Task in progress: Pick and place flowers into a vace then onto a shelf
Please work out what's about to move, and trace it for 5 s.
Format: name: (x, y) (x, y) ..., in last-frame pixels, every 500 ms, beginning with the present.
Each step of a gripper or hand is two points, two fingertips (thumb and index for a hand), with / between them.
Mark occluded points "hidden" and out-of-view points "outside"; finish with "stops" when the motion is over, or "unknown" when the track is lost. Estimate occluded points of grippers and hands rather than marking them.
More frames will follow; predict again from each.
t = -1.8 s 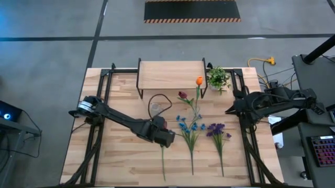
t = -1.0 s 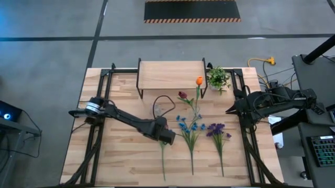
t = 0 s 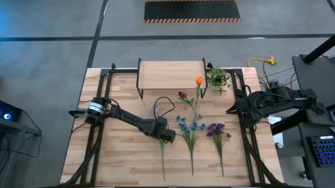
dark purple tulip: (163, 148) (162, 148) (160, 146) (169, 140) (178, 134) (187, 119) (197, 103) (202, 95) stops
robot's left gripper: (161, 132)/(165, 133) (161, 133)/(164, 134) (162, 134)/(162, 134) (163, 132)/(163, 133) (177, 124)/(178, 124) (192, 110)/(192, 110) (199, 94)/(199, 94) (205, 84)/(205, 84) (204, 82)/(205, 82) (204, 83)/(205, 83) (206, 86)/(206, 86)

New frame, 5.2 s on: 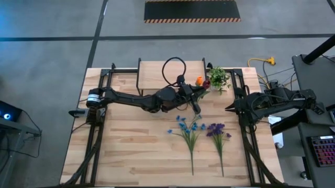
dark purple tulip: (203, 95) (203, 96) (201, 98) (199, 100) (198, 102) (198, 103) (200, 102) (206, 98) (203, 97) stops
robot's left gripper: (206, 87)/(206, 87) (205, 87)/(206, 88) (202, 89)/(203, 91) (198, 90)/(201, 95) (194, 92)/(198, 98) (194, 92)/(199, 101) (193, 88)/(198, 96) (196, 94)/(200, 102) (195, 85)/(199, 95) (177, 83)/(181, 94) (160, 93)/(164, 104)
robot's right gripper: (225, 110)/(225, 110) (225, 110)/(225, 110) (225, 110)/(225, 110) (225, 110)/(225, 110) (225, 110)/(225, 110) (225, 110)/(225, 110) (225, 110)/(225, 110) (225, 110)/(225, 110) (225, 111)/(225, 110) (225, 111)/(225, 111) (218, 112)/(218, 112)

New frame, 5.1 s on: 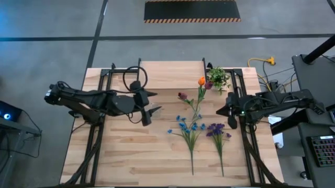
orange tulip: (199, 93) (199, 93) (199, 93) (199, 93) (199, 93) (199, 93) (199, 93) (199, 93) (199, 92) (200, 90) (199, 85)
slender clear glass vase: (195, 113) (195, 113) (195, 113) (195, 113) (195, 113) (195, 113) (195, 113) (195, 113) (195, 112) (195, 110) (193, 105)
human hand: outside outside outside outside outside (45, 21)/(49, 24) (41, 49)/(47, 53) (35, 96)/(41, 100) outside outside outside
robot's left gripper: (157, 94)/(161, 105) (147, 98)/(152, 107) (143, 101)/(147, 109) (137, 97)/(142, 106) stops
robot's right gripper: (216, 113)/(216, 113) (210, 117)/(210, 115) (204, 114)/(205, 109) (200, 116)/(202, 110) (197, 117)/(200, 110) (196, 115)/(200, 107) (193, 115)/(196, 108) (192, 114)/(195, 108) (192, 113)/(195, 108) (192, 111)/(194, 106) (189, 107)/(192, 101)

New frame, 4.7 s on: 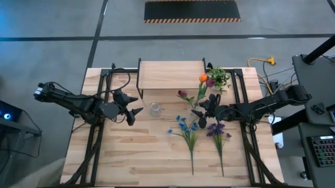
dark purple tulip: (203, 94) (203, 89) (208, 77) (203, 65) (198, 53) (193, 52) (194, 53) (196, 52) (197, 52) stops
dark red tulip: (188, 100) (187, 99) (189, 85) (183, 73) (178, 61) (173, 57) (174, 57) (175, 56) (176, 55) stops
orange tulip: (200, 89) (198, 82) (202, 64) (197, 55) (191, 45) (186, 45) (187, 44) (188, 44) stops
slender clear glass vase: (194, 109) (192, 103) (195, 89) (192, 80) (188, 72) stops
robot's right gripper: (191, 110)/(194, 104) (189, 103)/(192, 98) (191, 88)/(195, 83) (192, 76)/(195, 72) (183, 70)/(187, 65) (180, 68)/(184, 64) (182, 68)/(186, 64) (183, 67)/(187, 63) (182, 70)/(187, 65) (182, 70)/(187, 65) (185, 70)/(190, 64)

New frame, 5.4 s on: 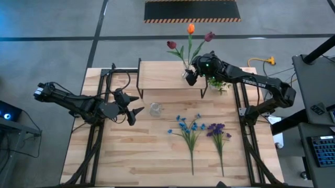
robot's right gripper: (185, 70)/(190, 65) (192, 74)/(196, 68) (205, 92)/(209, 86) (214, 114)/(217, 108) (220, 129)/(225, 124) (220, 138)/(226, 136) (218, 145)/(224, 142) (217, 149)/(224, 146) (218, 149)/(224, 147) (216, 147)/(222, 145) (215, 146)/(221, 144)

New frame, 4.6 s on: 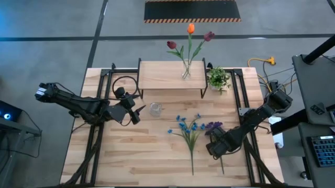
bunch of small purple flowers: (217, 140) (216, 139) (216, 139) (216, 139) (216, 139) (216, 139) (215, 136) (215, 123) (208, 98) (205, 93) (199, 89)
robot's left gripper: (140, 95)/(145, 104) (140, 95)/(145, 104) (140, 95)/(146, 104) (141, 95)/(146, 104) (141, 95)/(146, 104) (141, 95)/(146, 104) (141, 95)/(146, 104) (141, 95)/(146, 104) (141, 95)/(146, 104) (135, 88)/(142, 96) (128, 84)/(136, 90)
robot's right gripper: (216, 147)/(221, 145) (215, 145)/(220, 143) (213, 134)/(220, 132) (212, 126)/(219, 125) (212, 126)/(218, 125) (214, 126)/(216, 126) (214, 123)/(214, 123) (215, 112)/(215, 112) (213, 96)/(213, 96) (210, 87)/(210, 87) (204, 83)/(204, 83)

